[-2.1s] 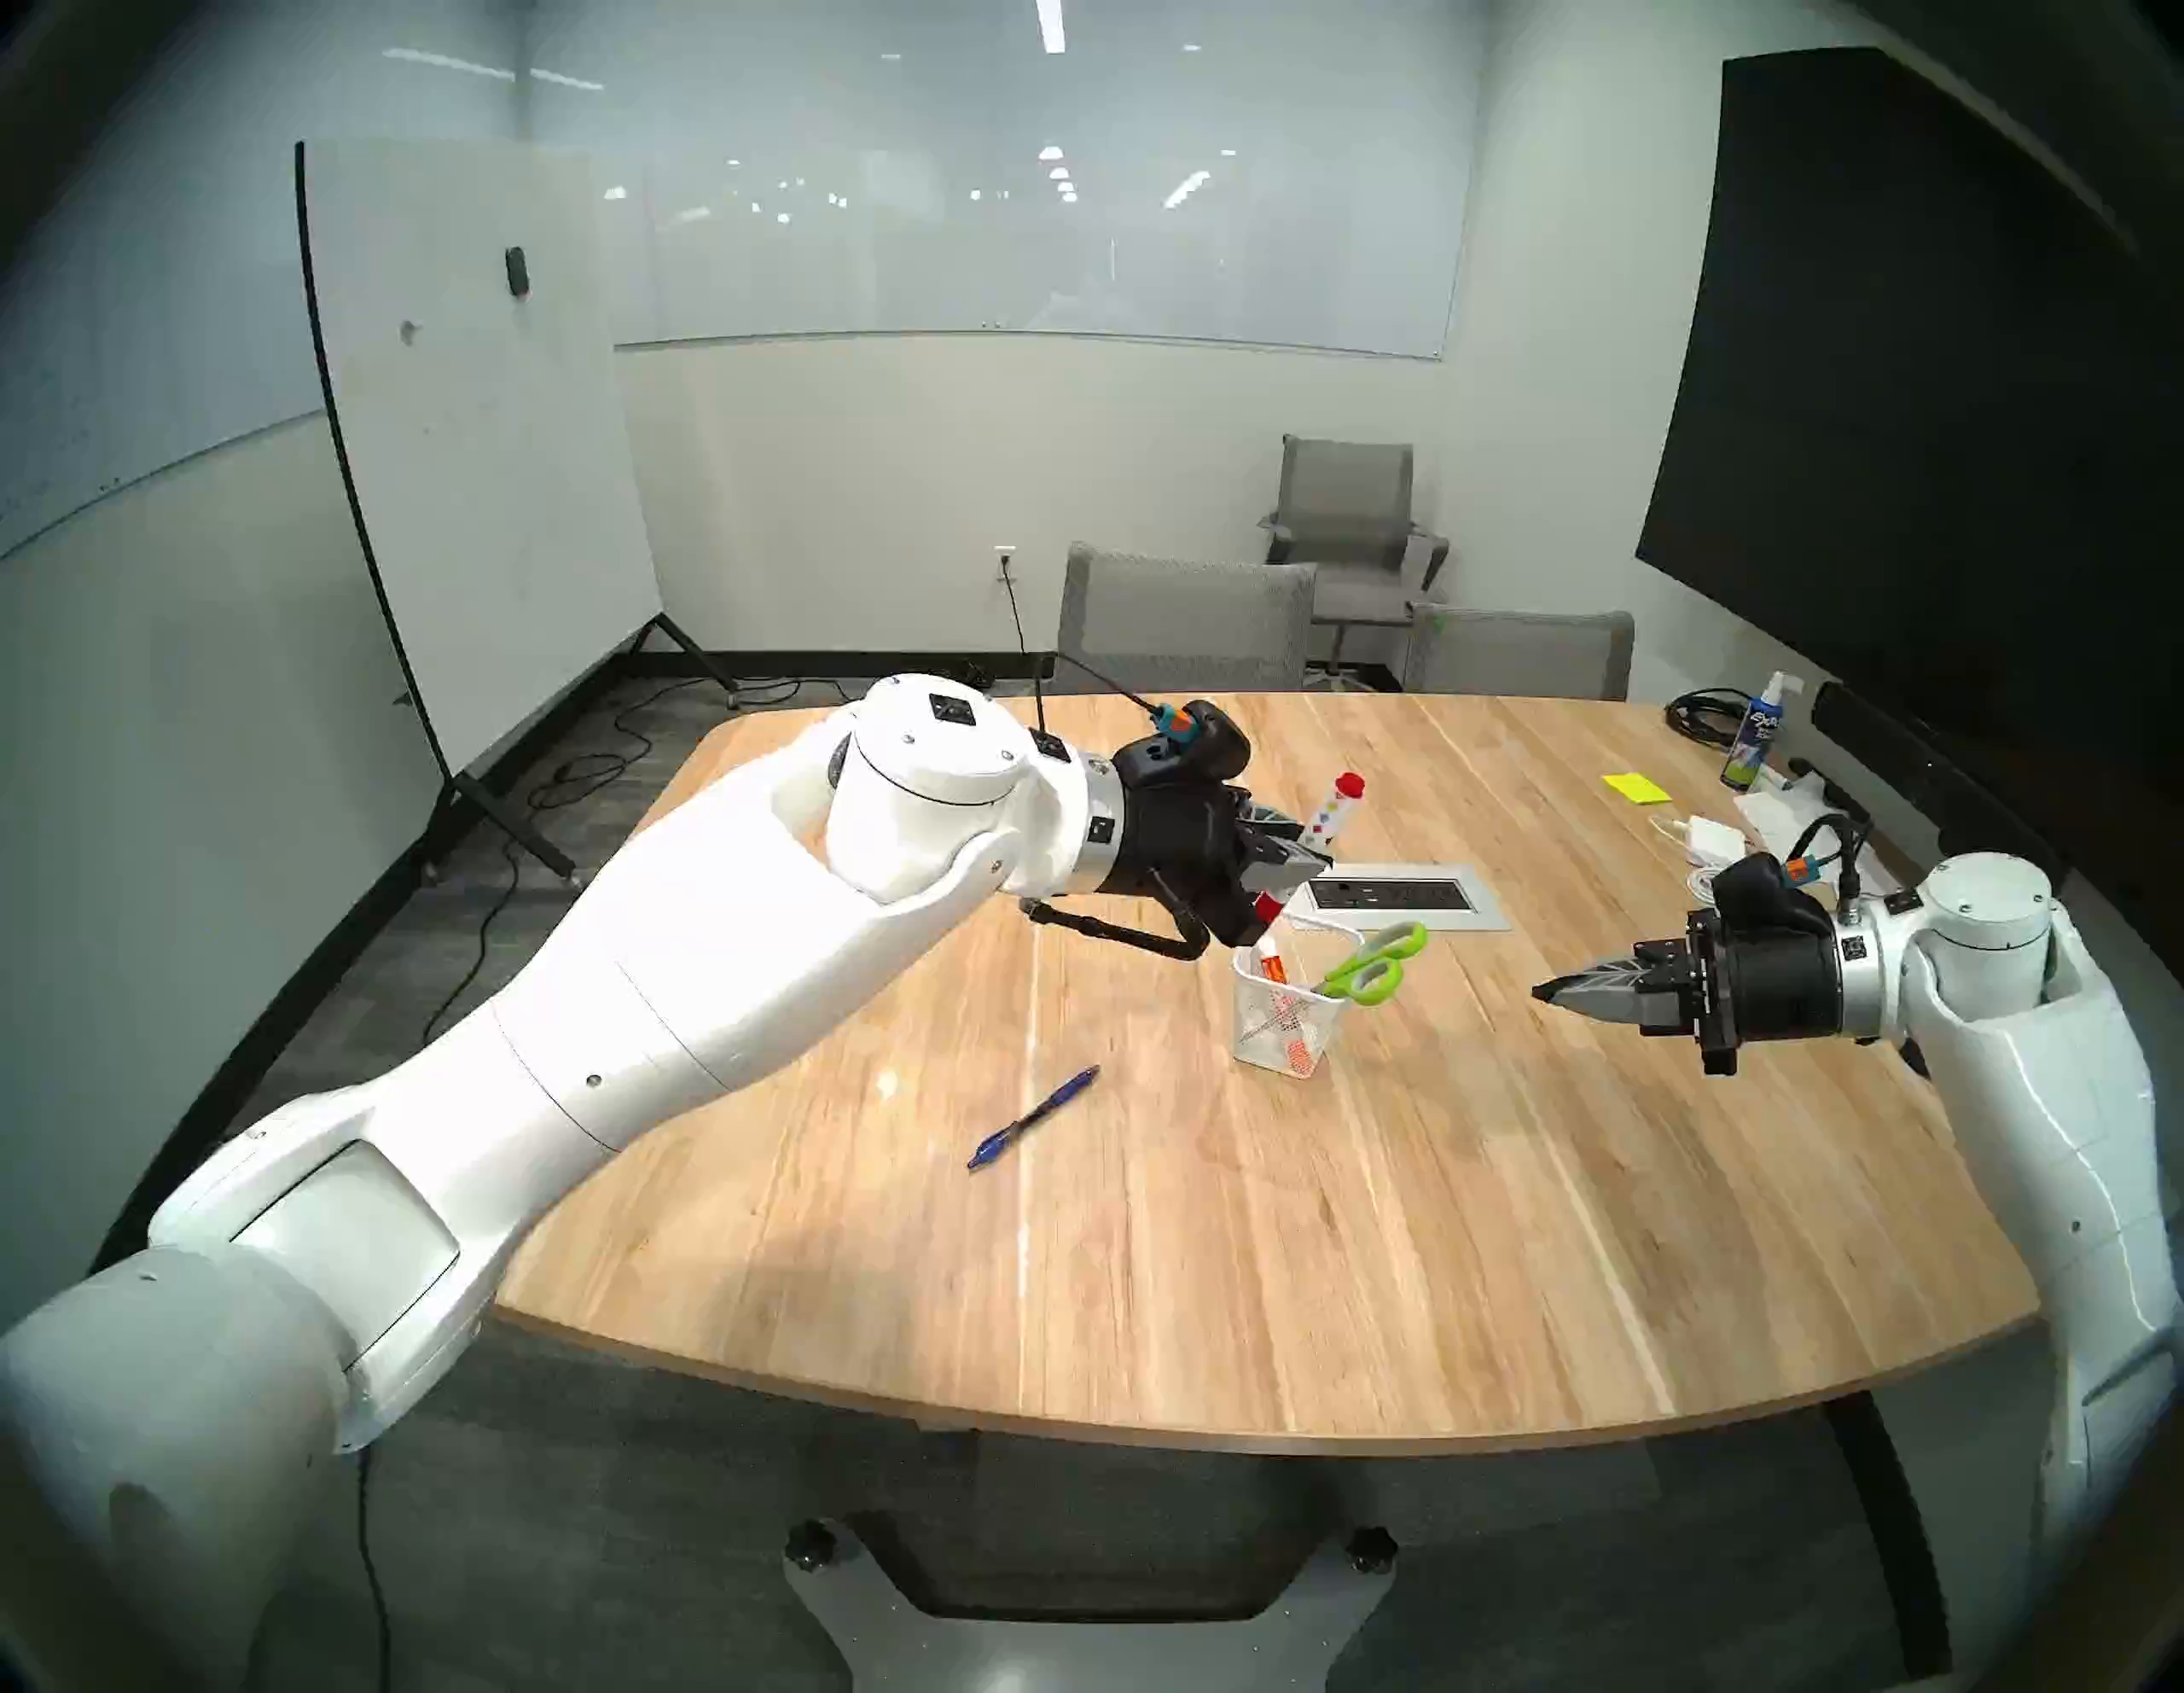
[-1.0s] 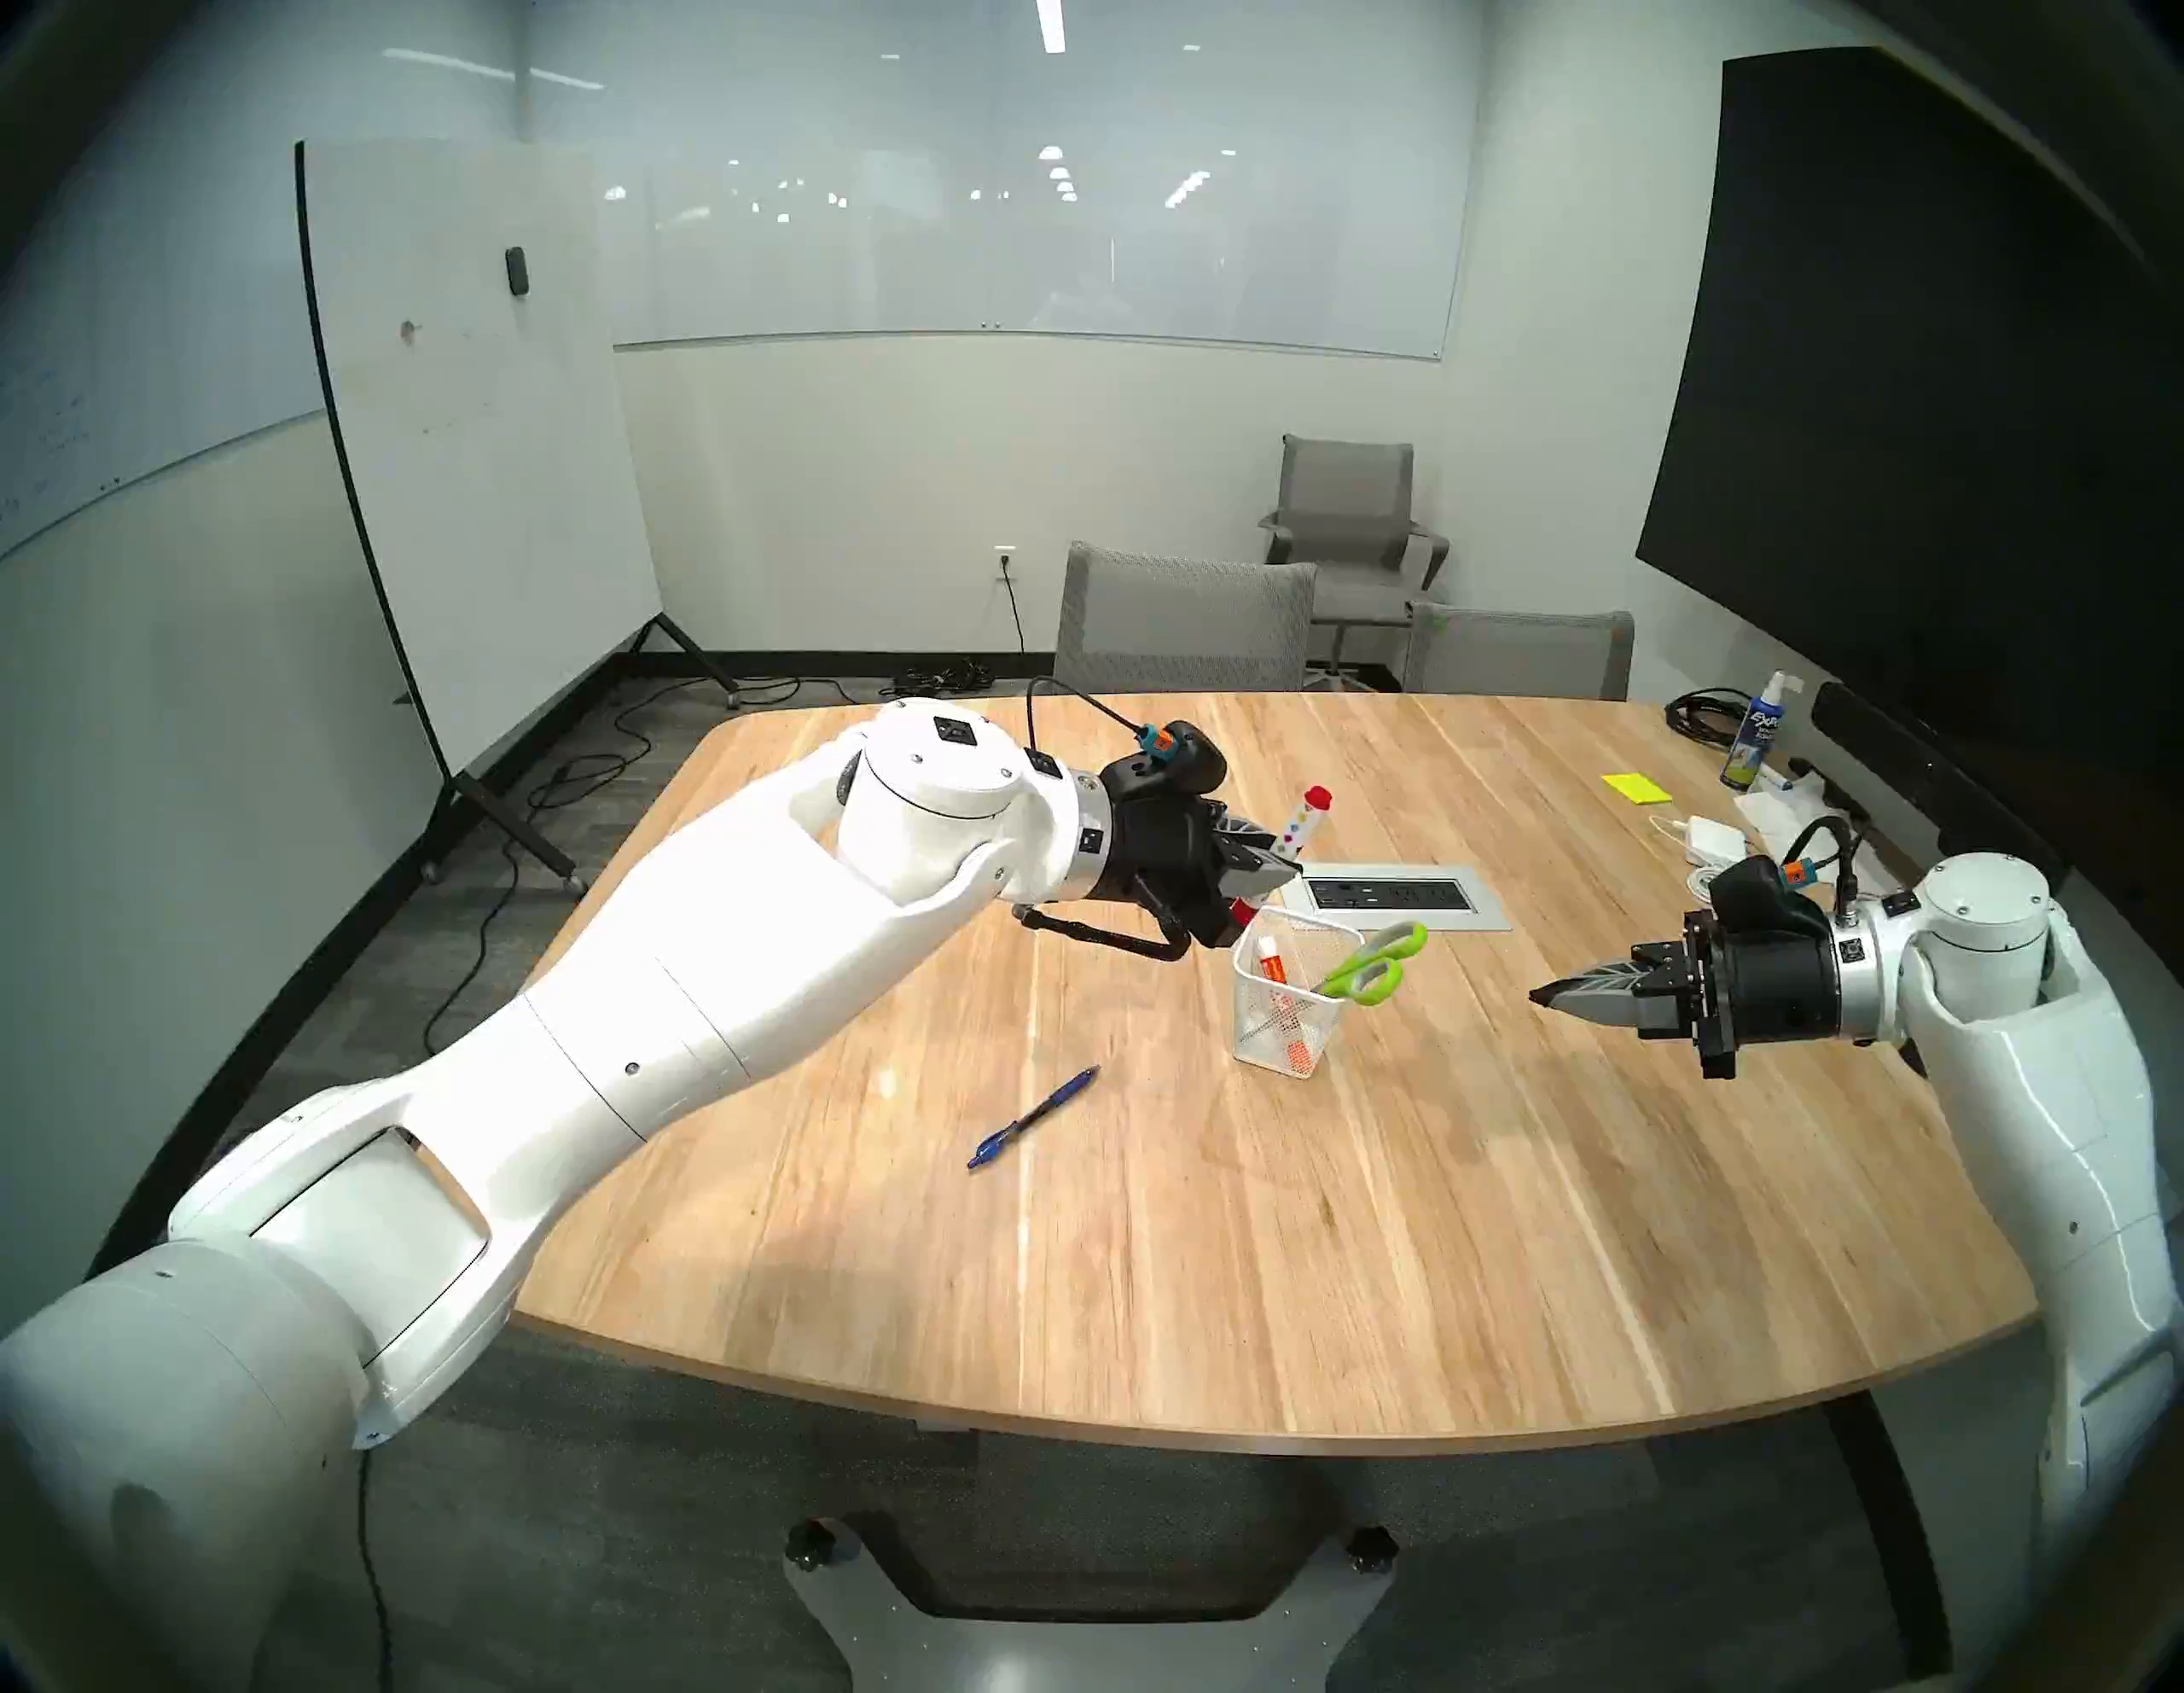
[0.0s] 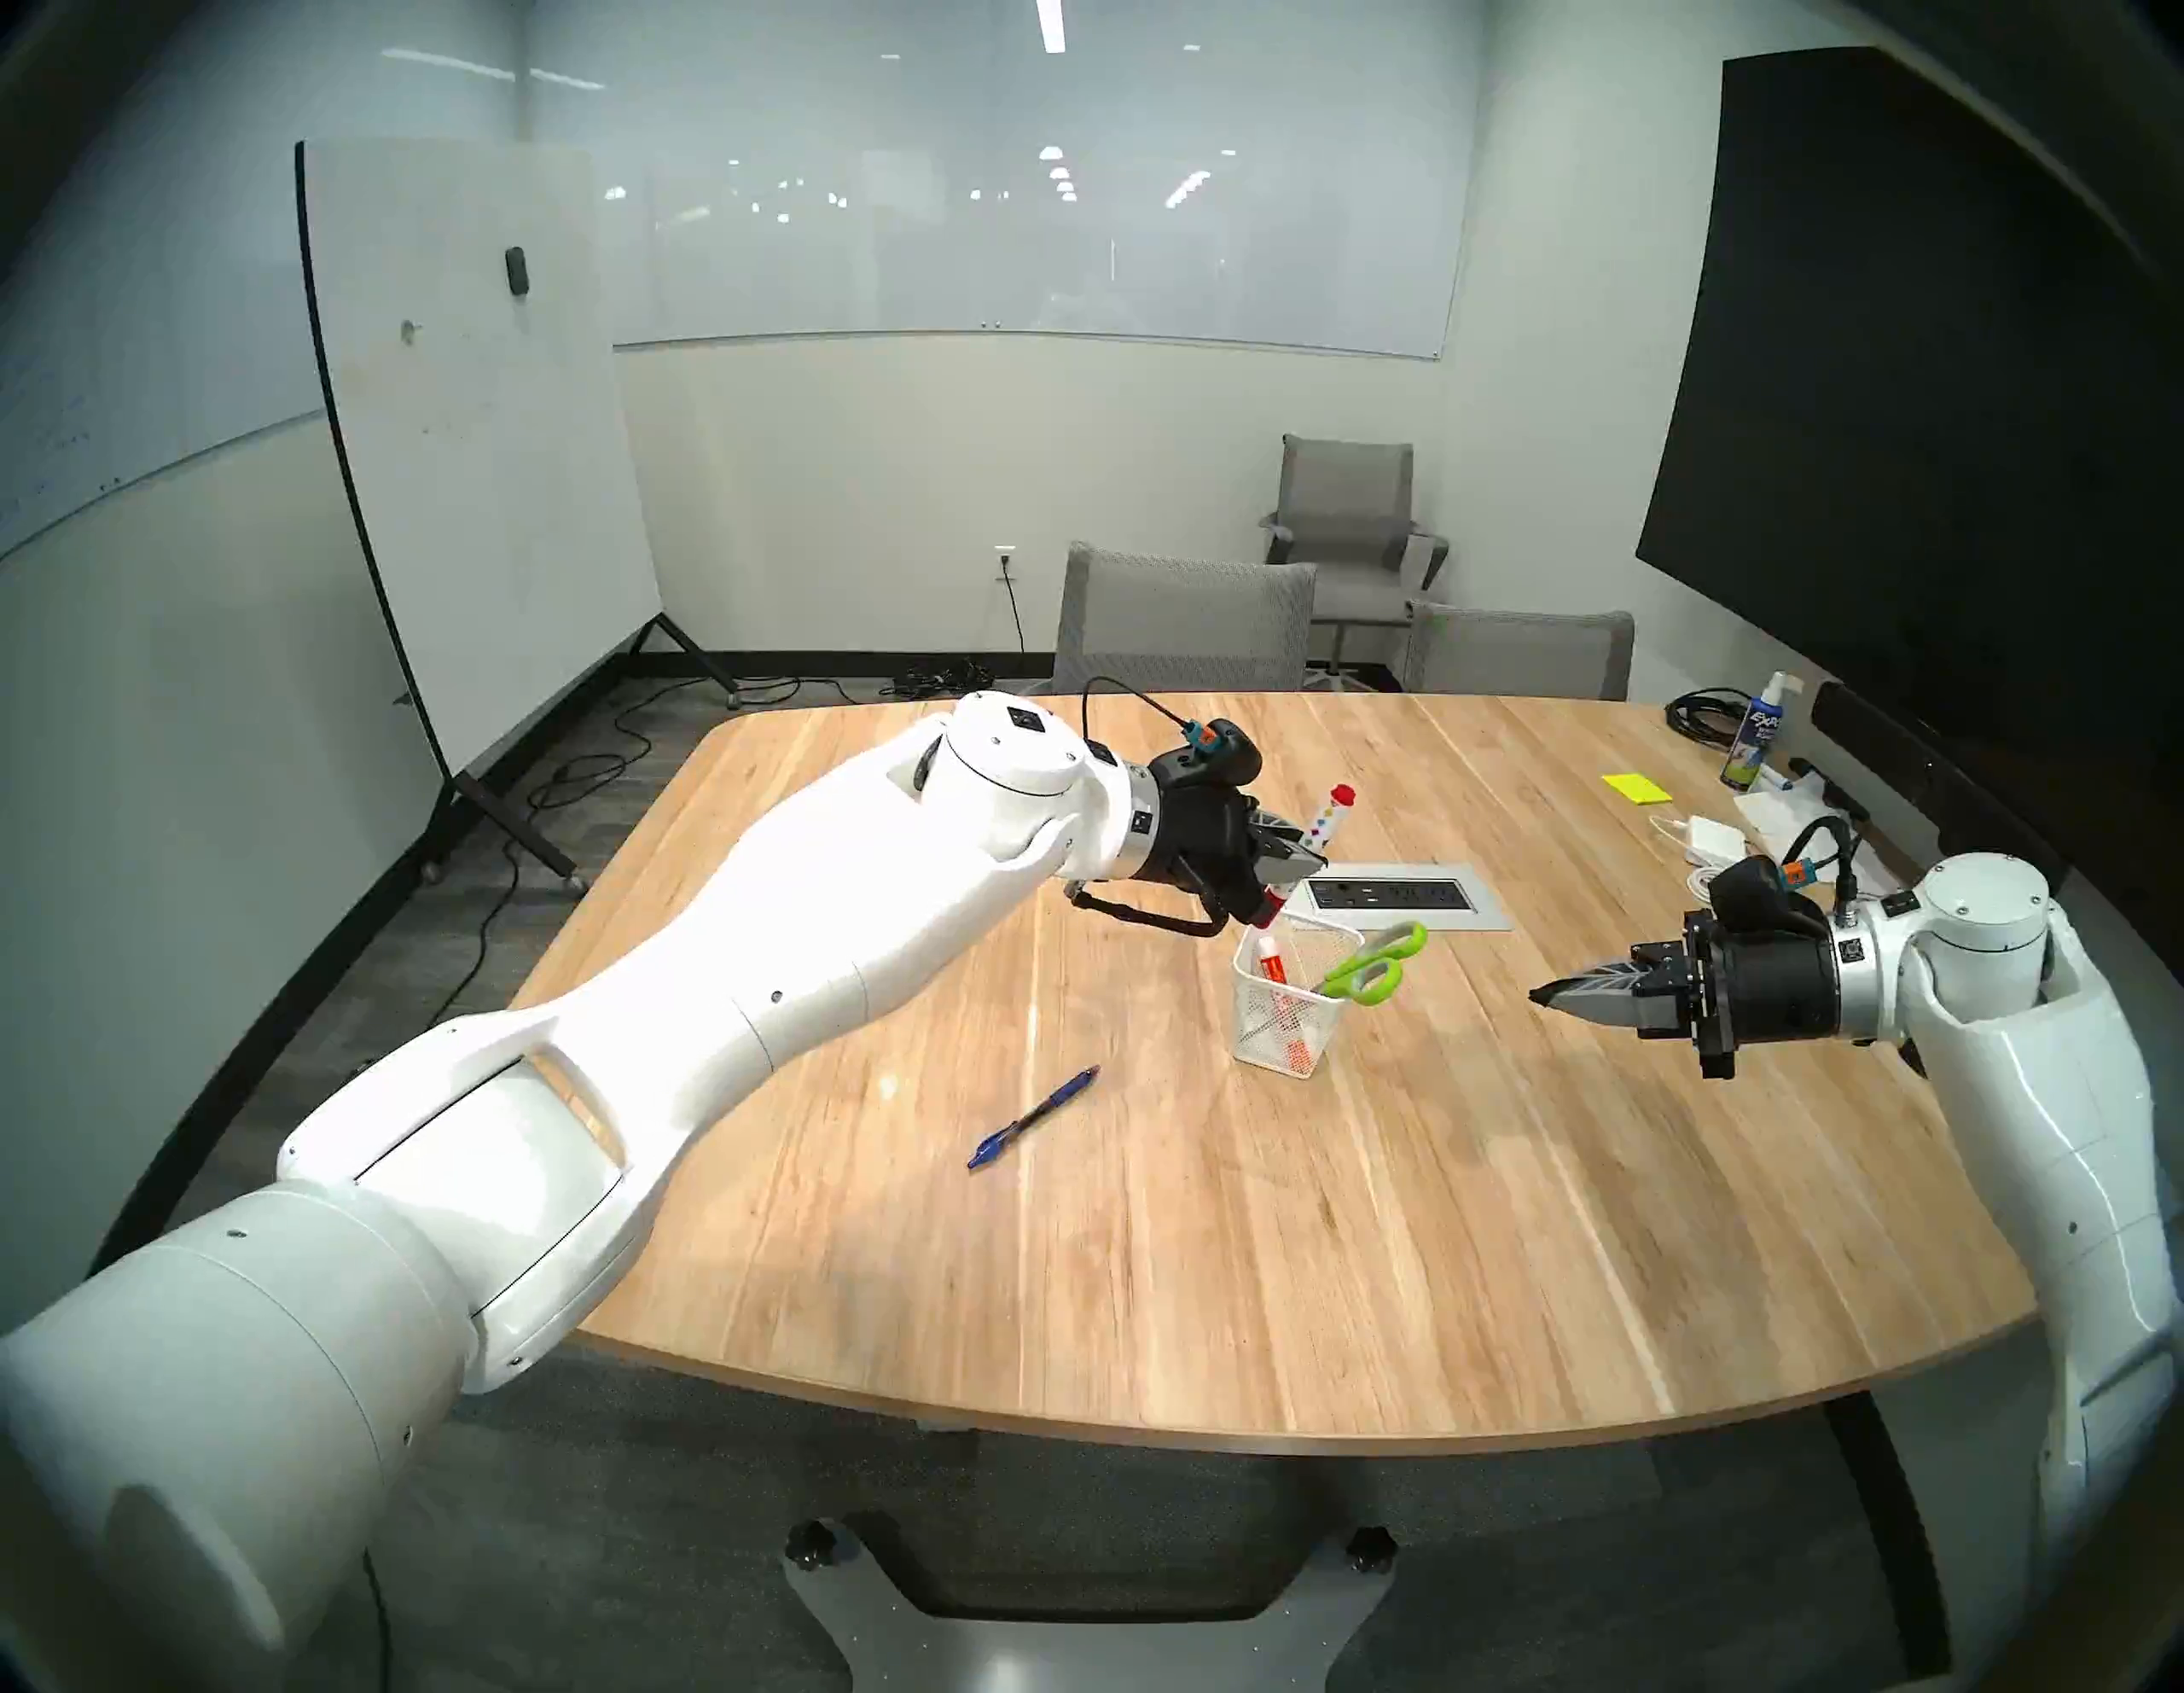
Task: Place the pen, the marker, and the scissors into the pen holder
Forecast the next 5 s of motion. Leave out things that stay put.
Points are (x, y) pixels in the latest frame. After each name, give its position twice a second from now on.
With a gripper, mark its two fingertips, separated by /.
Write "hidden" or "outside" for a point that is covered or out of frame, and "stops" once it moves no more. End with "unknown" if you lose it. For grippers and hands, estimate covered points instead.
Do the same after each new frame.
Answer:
white marker with red cap: (1307, 853) (1331, 860) (1324, 879) (1317, 898) (1310, 905) (1303, 912) (1296, 923) (1290, 937) (1290, 954) (1298, 975) (1300, 980)
robot's left gripper: (1317, 845)/(1326, 858) (1346, 849)/(1355, 861) (1326, 866)/(1336, 878) (1333, 882)/(1342, 894) (1337, 890)/(1346, 902) (1327, 897)/(1336, 908) (1311, 908)/(1320, 919) (1306, 921)/(1315, 932) (1306, 934)/(1315, 944) (1299, 922)/(1336, 965) (1310, 896)/(1354, 950)

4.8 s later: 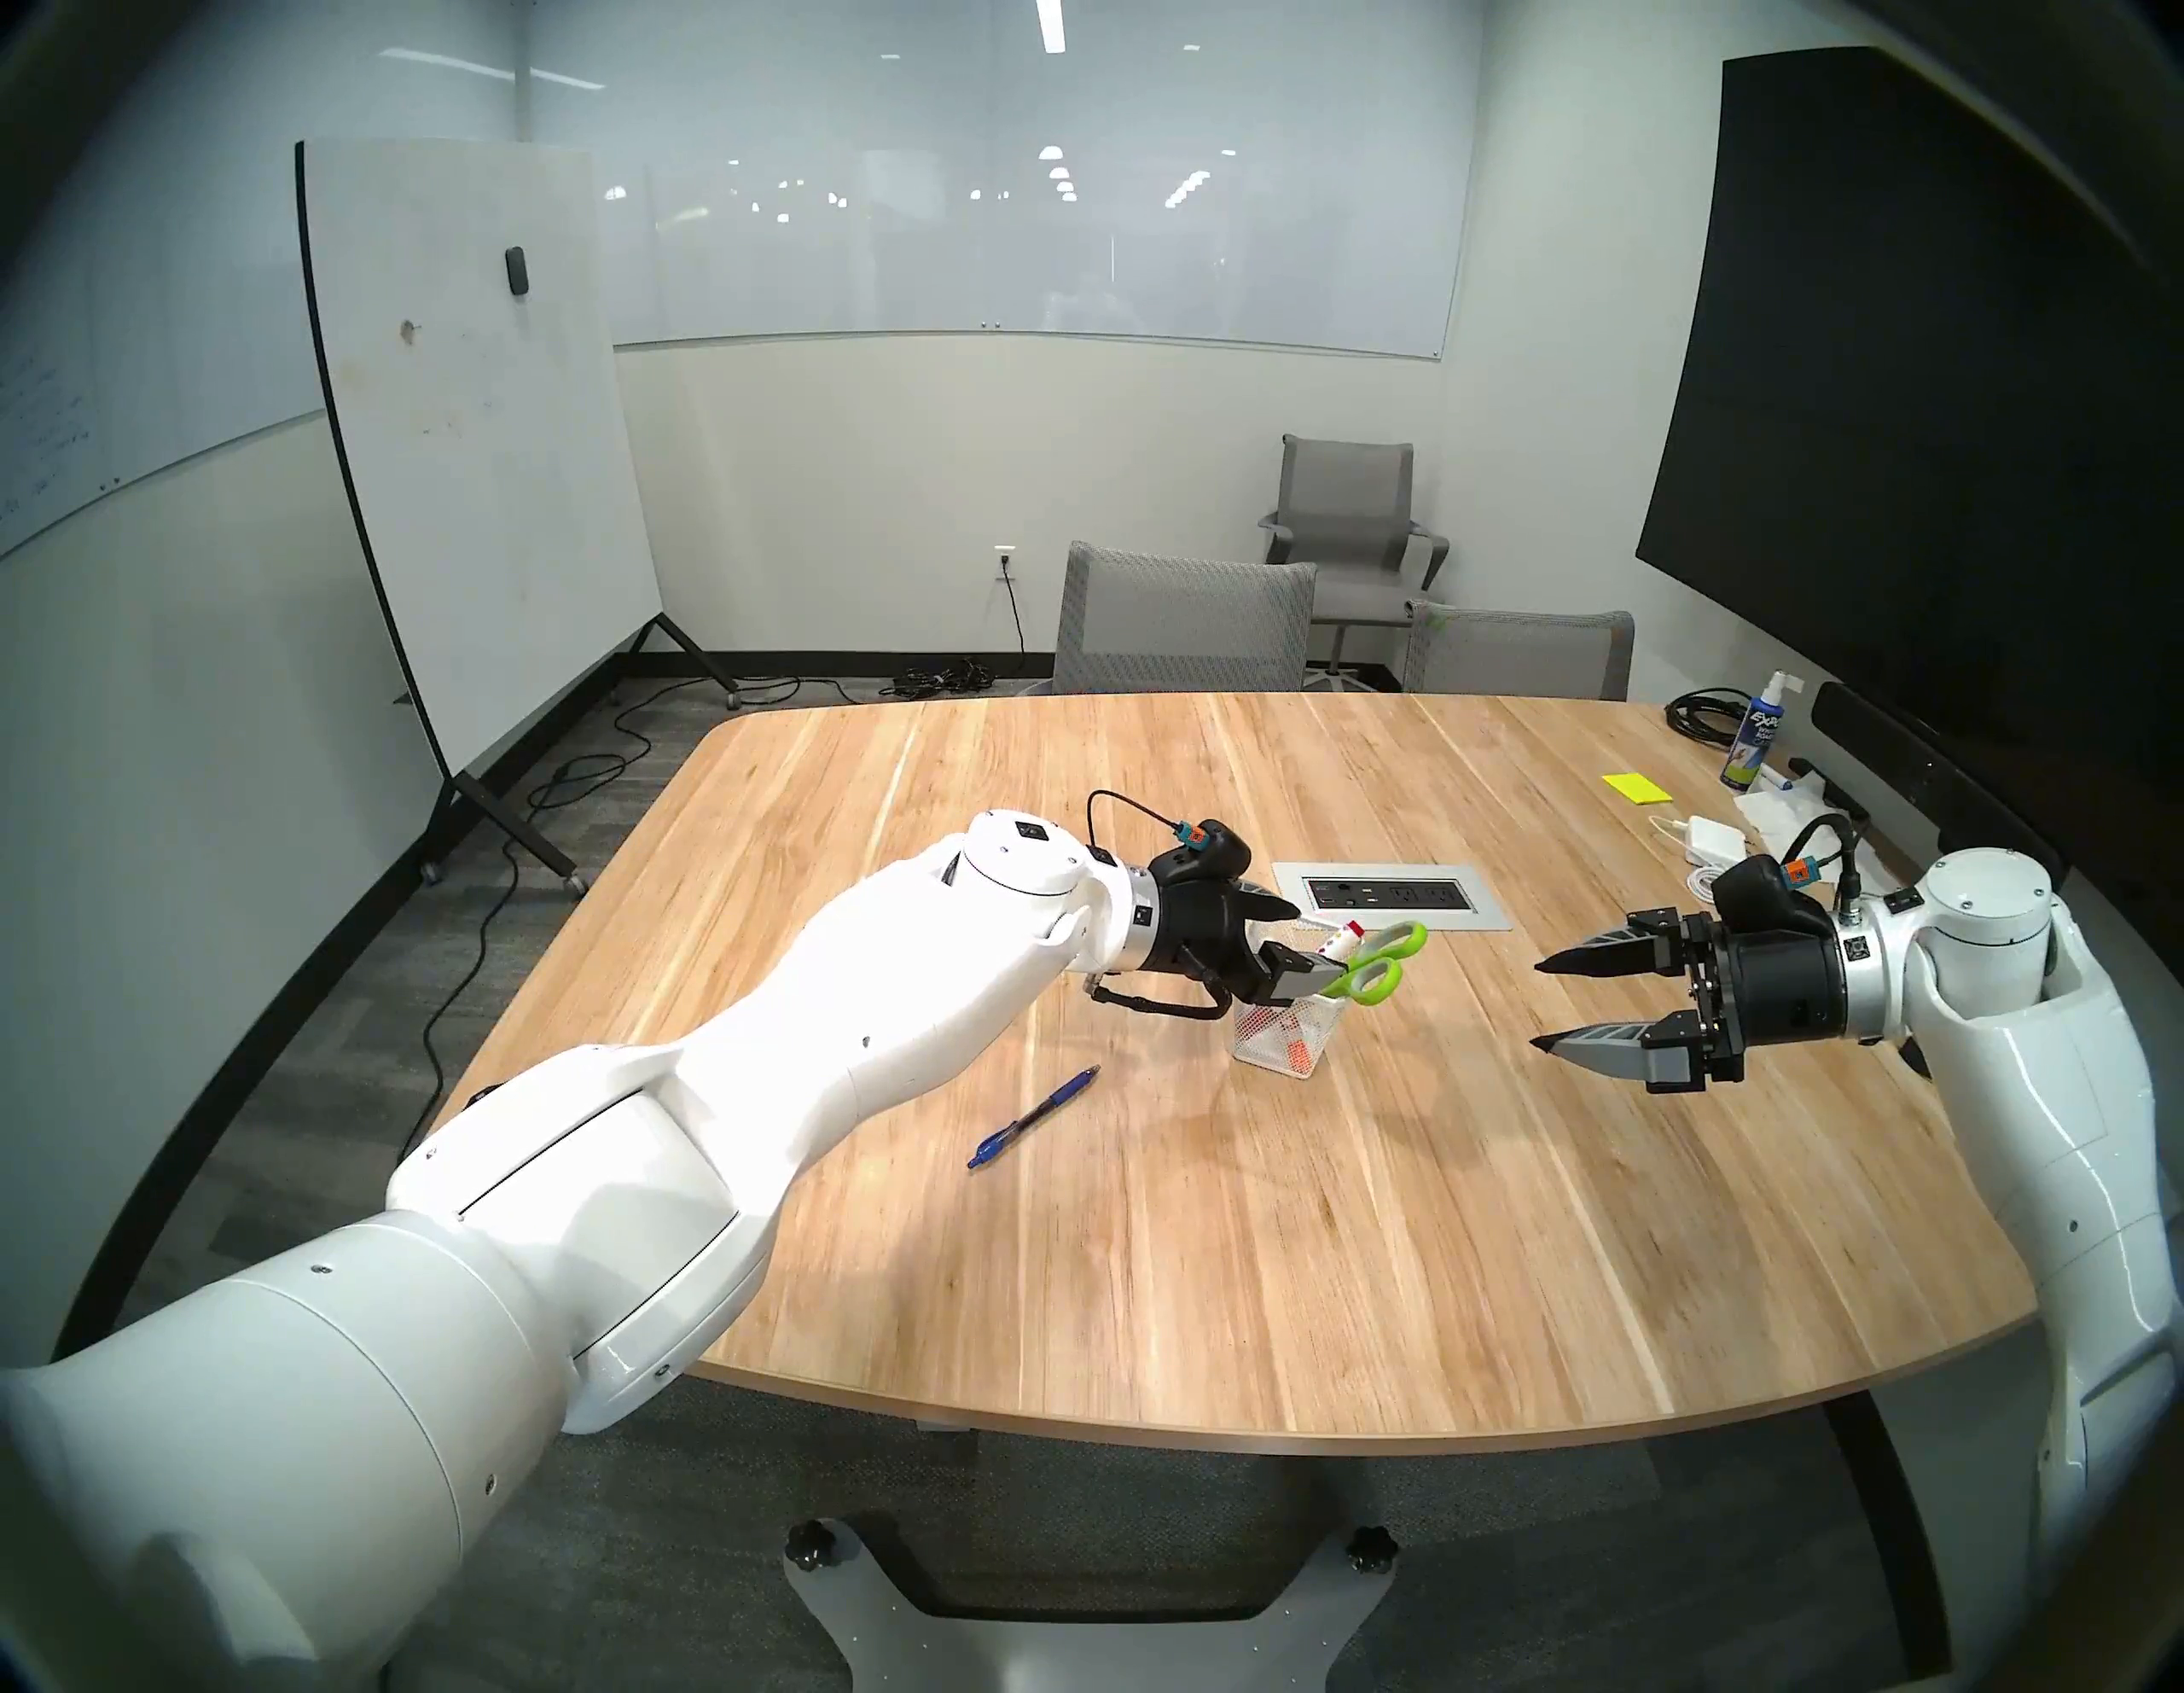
robot's left gripper: (1304, 914)/(1345, 963) (1306, 888)/(1349, 944) (1287, 912)/(1331, 978) (1241, 927)/(1287, 997) (1207, 961)/(1258, 1034) (1162, 979)/(1221, 1054) (1129, 1012)/(1189, 1088) (1097, 1041)/(1156, 1118) (1075, 1055)/(1132, 1130) (1071, 1060)/(1129, 1134) (1055, 1086)/(1111, 1157)

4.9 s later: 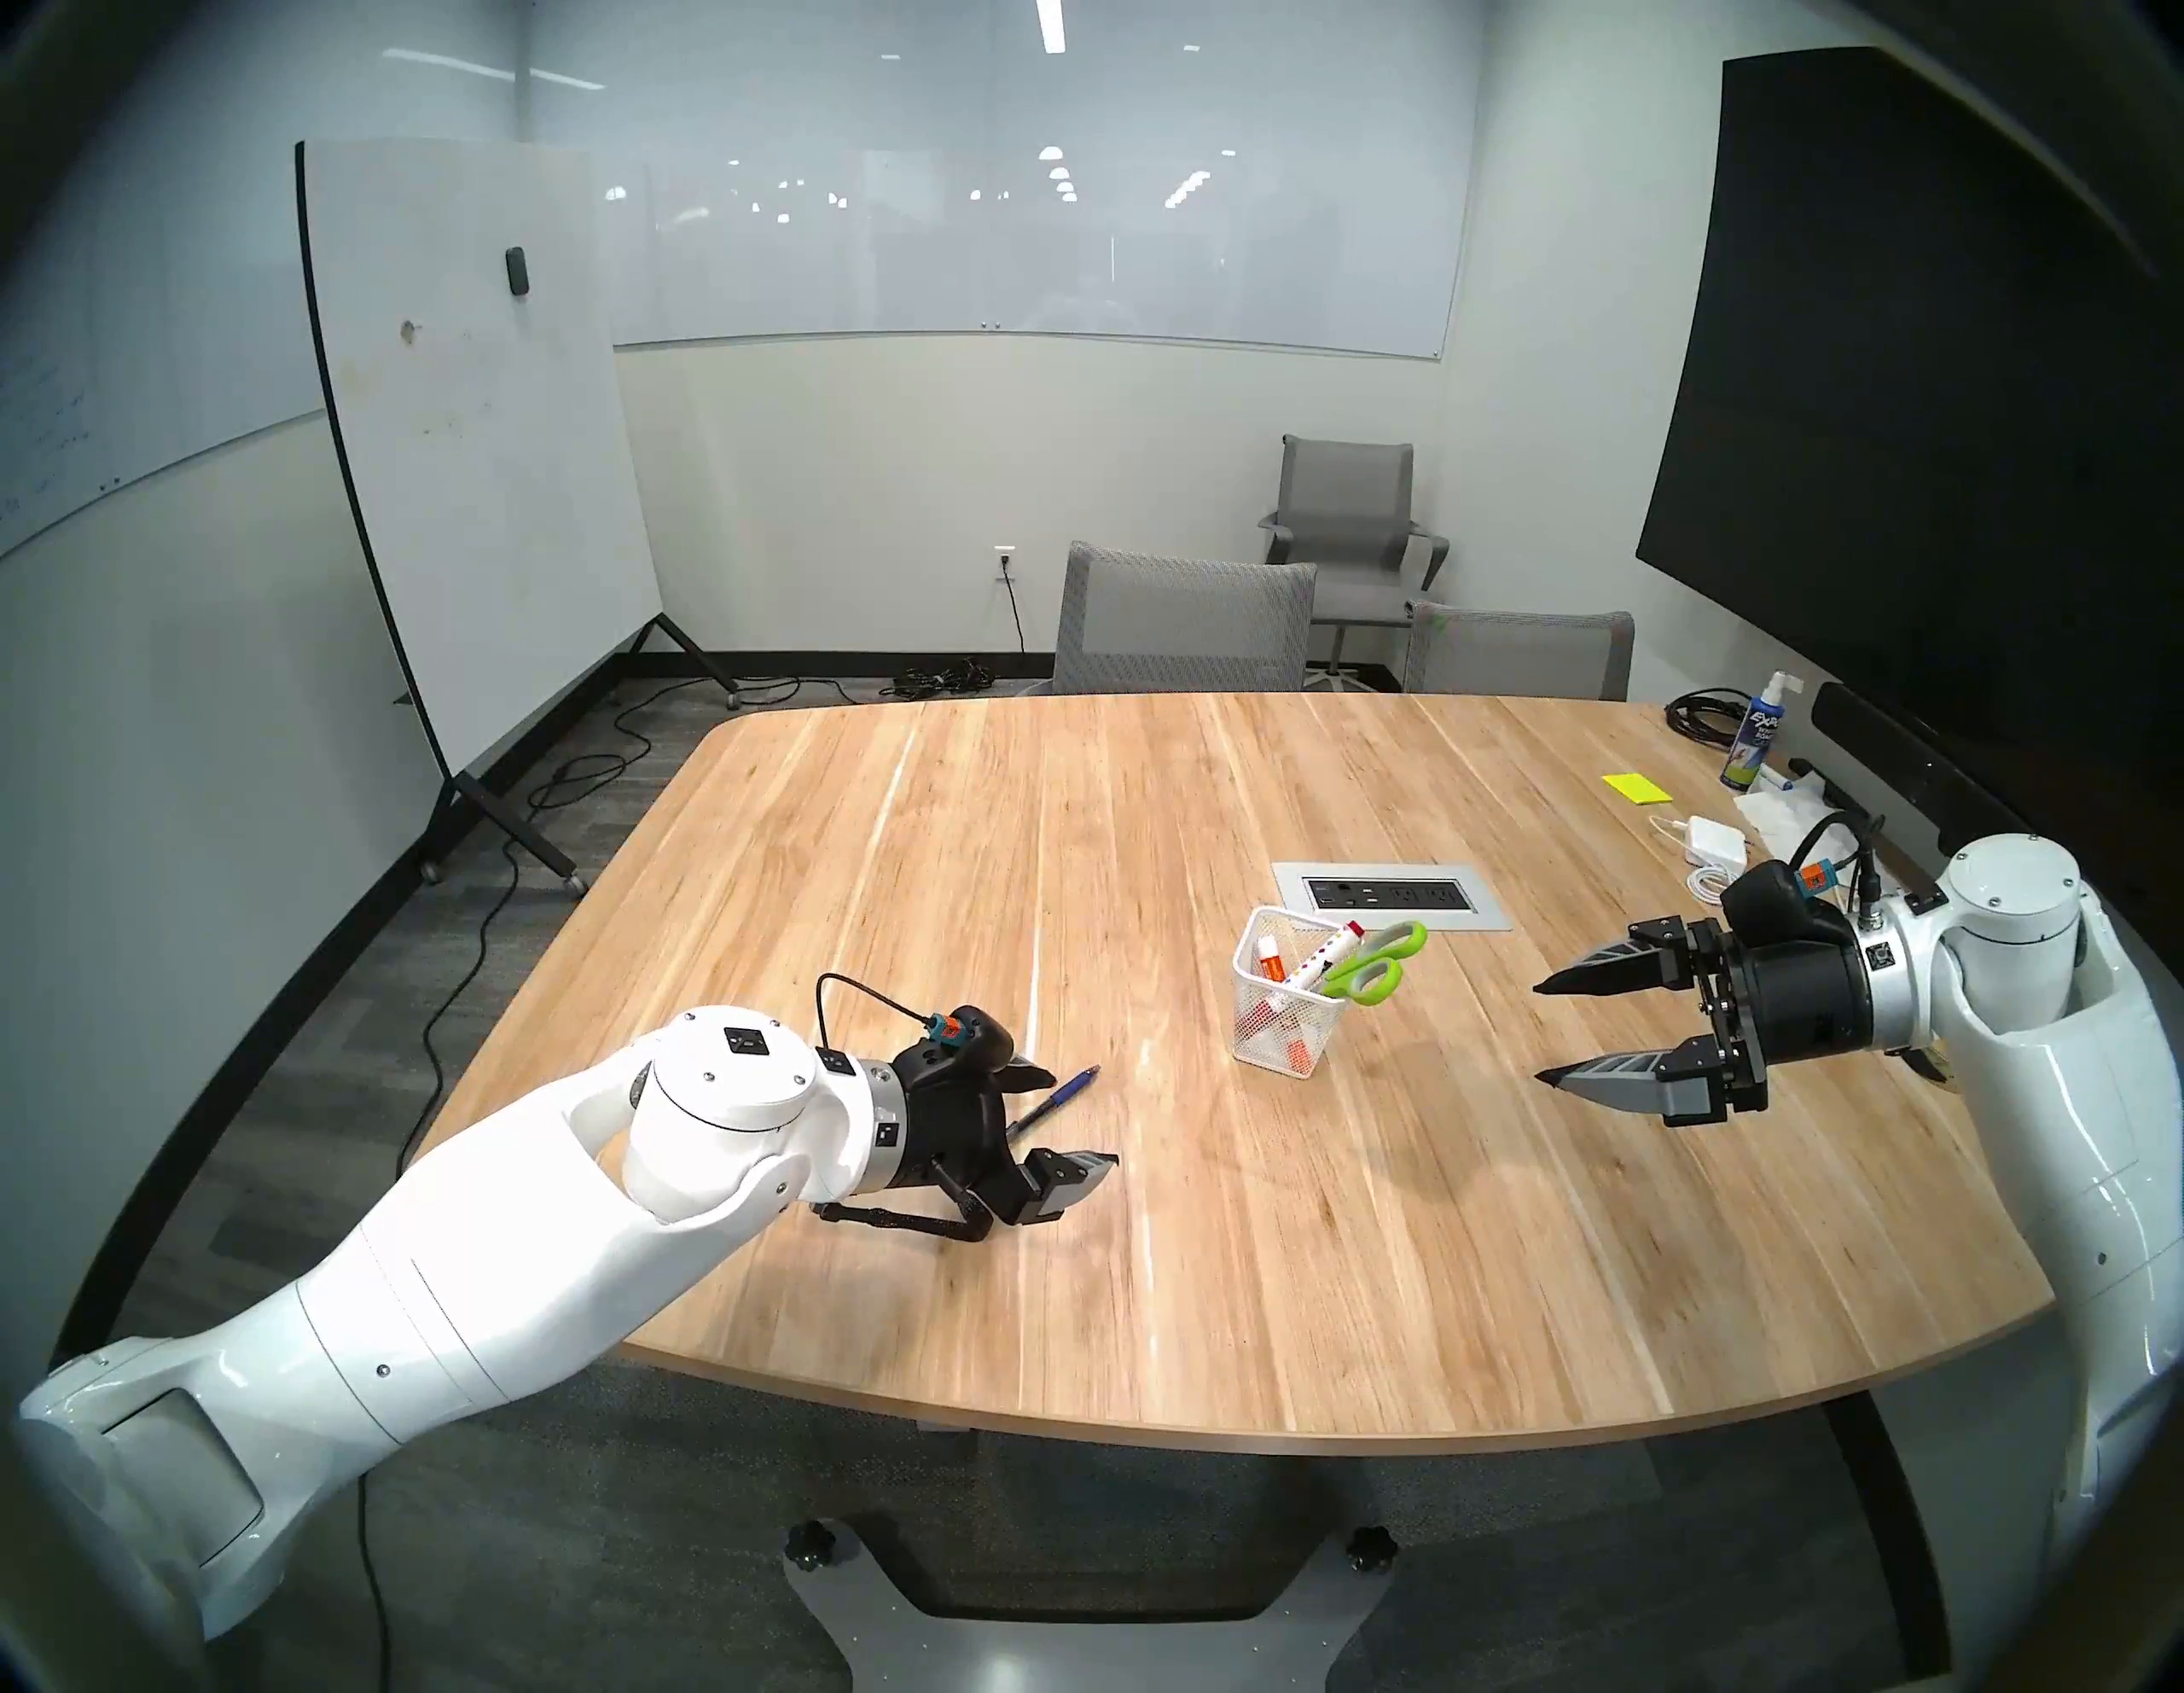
robot's left gripper: (1060, 1079)/(1117, 1151) (1050, 1095)/(1106, 1166) (1039, 1101)/(1093, 1172) (1008, 1116)/(1062, 1187) (983, 1121)/(1037, 1192) (973, 1126)/(1025, 1195) (979, 1116)/(1031, 1184) (993, 1115)/(1045, 1183) (1005, 1105)/(1055, 1171) (1016, 1092)/(1066, 1157) (1023, 1080)/(1073, 1143)

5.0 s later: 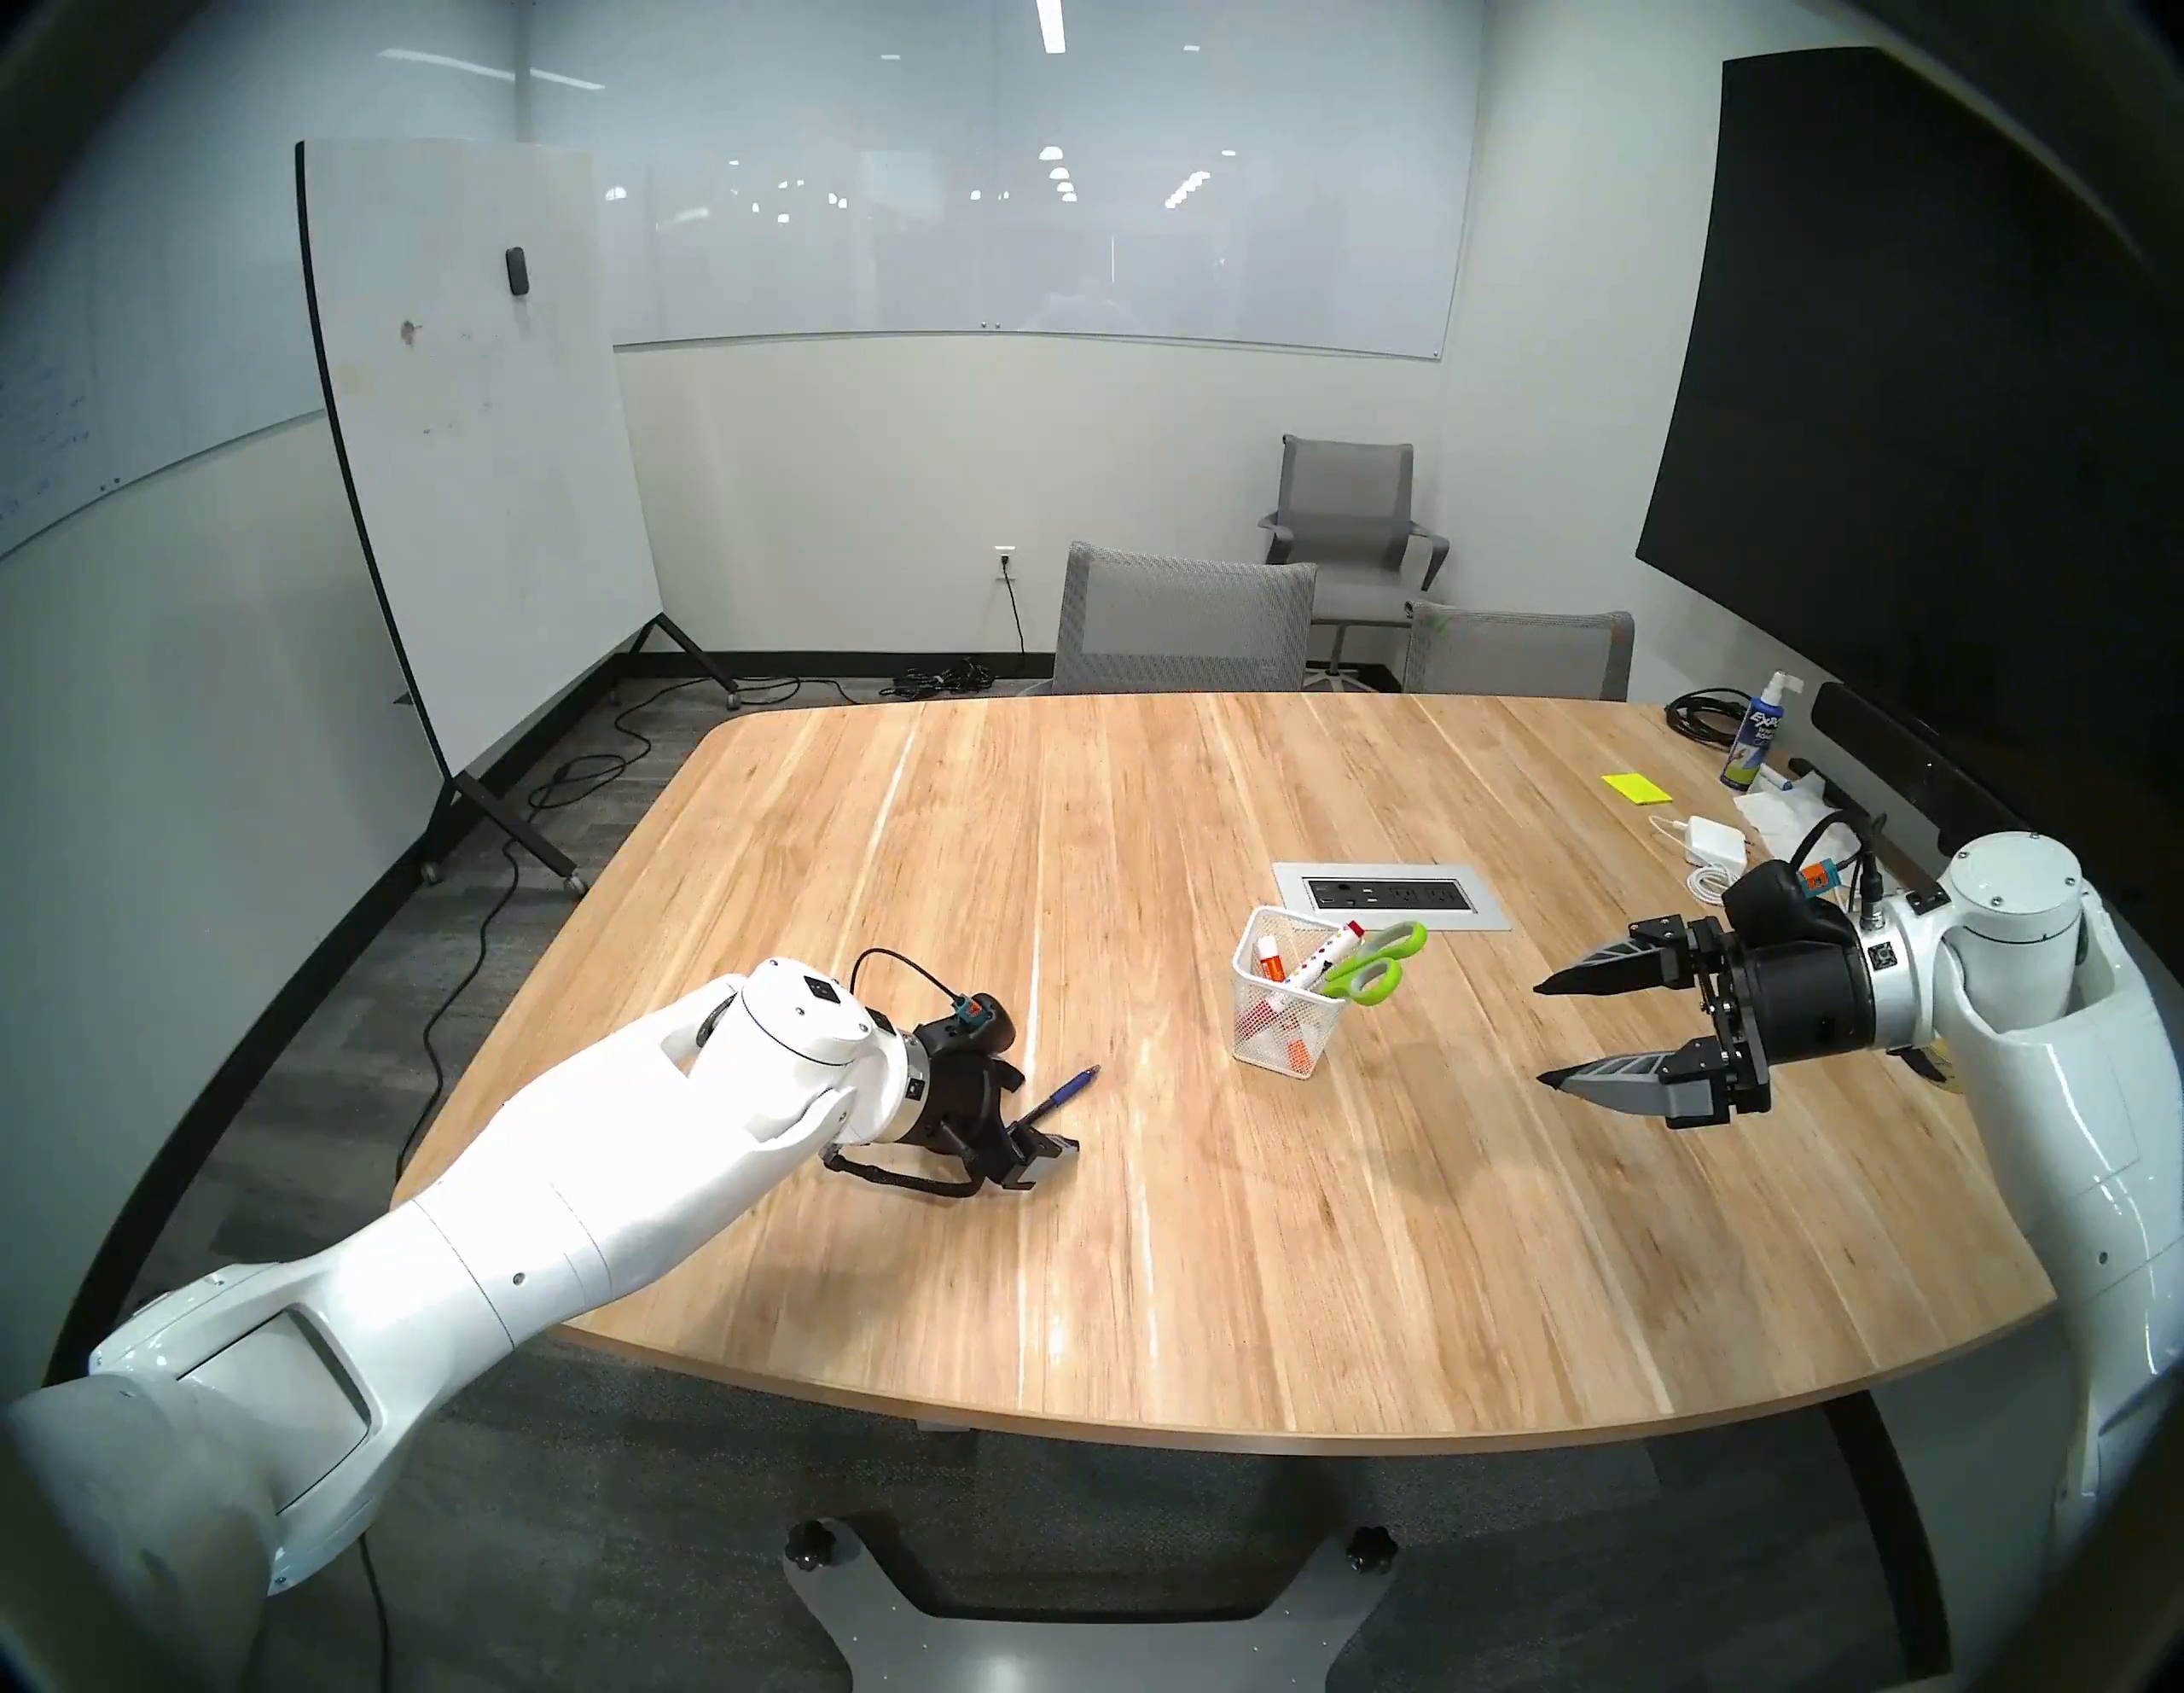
blue pen: (1034, 1116) (1028, 1108) (1022, 1099) (1021, 1083) (1040, 1035) (1065, 993) (1113, 966) (1178, 941) (1237, 930) (1263, 927) (1280, 928)
robot's left gripper: (1023, 1080)/(1073, 1143) (1037, 1084)/(1070, 1124) (1049, 1097)/(1056, 1107) (1030, 1070)/(1036, 1078) (1050, 1025)/(1057, 1034) (1074, 982)/(1081, 992) (1119, 957)/(1126, 967) (1193, 925)/(1200, 936) (1250, 921)/(1256, 932) (1270, 919)/(1276, 929) (1285, 922)/(1291, 933)
robot's right gripper: (1544, 993)/(1550, 1077) (1544, 993)/(1550, 1077) (1545, 993)/(1550, 1077) (1545, 993)/(1550, 1077) (1545, 993)/(1550, 1077) (1545, 993)/(1550, 1077) (1545, 993)/(1550, 1077) (1545, 993)/(1550, 1077) (1545, 993)/(1550, 1077) (1539, 984)/(1545, 1071) (1523, 1003)/(1524, 1012)

